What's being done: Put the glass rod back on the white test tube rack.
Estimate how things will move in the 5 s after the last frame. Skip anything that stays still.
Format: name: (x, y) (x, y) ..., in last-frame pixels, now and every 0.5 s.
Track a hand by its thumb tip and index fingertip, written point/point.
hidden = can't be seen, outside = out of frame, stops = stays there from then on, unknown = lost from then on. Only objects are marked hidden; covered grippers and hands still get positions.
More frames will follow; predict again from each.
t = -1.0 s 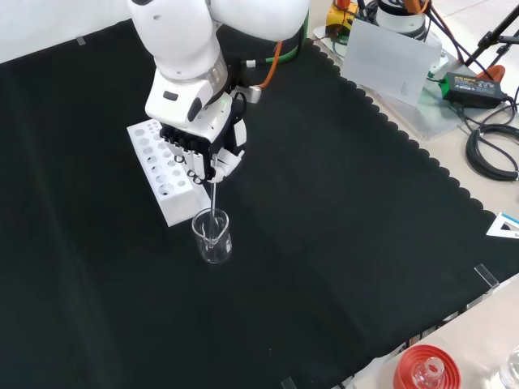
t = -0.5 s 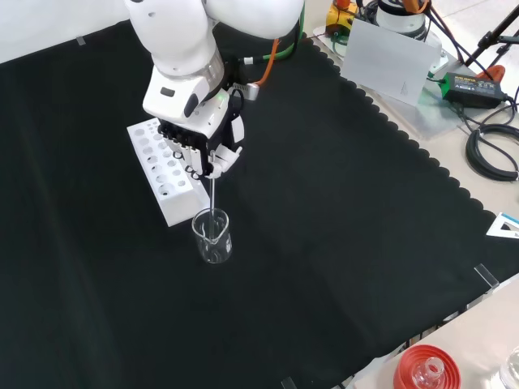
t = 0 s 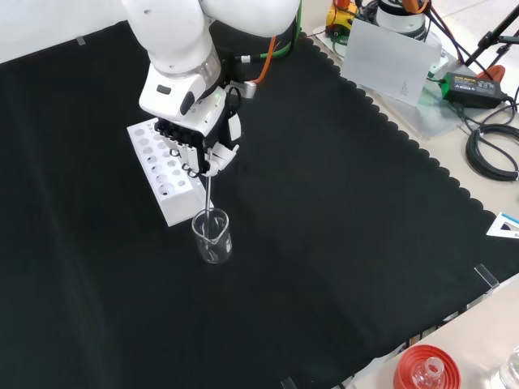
glass rod: (208, 195) (209, 187) (210, 173) (208, 159) (196, 135) (178, 122) (163, 111) (157, 106) (155, 110) (155, 116) (155, 122)
white five-fingered robot hand: (214, 166)/(207, 172) (215, 157)/(207, 162) (216, 142)/(208, 148) (213, 123)/(205, 128) (204, 97)/(195, 103) (184, 86)/(175, 91) (168, 77)/(160, 82) (162, 72)/(153, 77) (160, 76)/(151, 82) (158, 83)/(150, 89) (157, 92)/(148, 97)

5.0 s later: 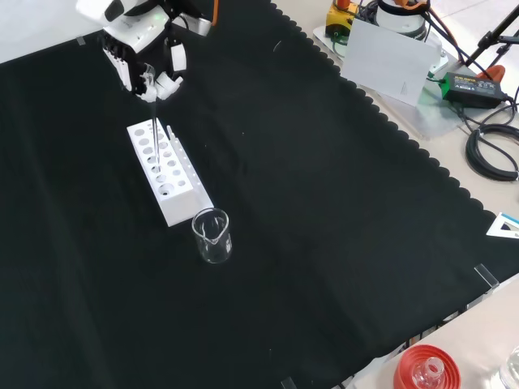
glass rod: (155, 122) (152, 133) (149, 139) (149, 143) (148, 146) (147, 147) (147, 146) (148, 147) (154, 142) stops
white five-fingered robot hand: (157, 92)/(148, 97) (153, 107)/(144, 113) (151, 116)/(142, 122) (150, 122)/(141, 128) (149, 125)/(140, 131) (147, 126)/(139, 132) (148, 124)/(136, 132) (152, 123)/(127, 137) (170, 122)/(88, 144) (173, 117)/(92, 139) (171, 105)/(89, 125)

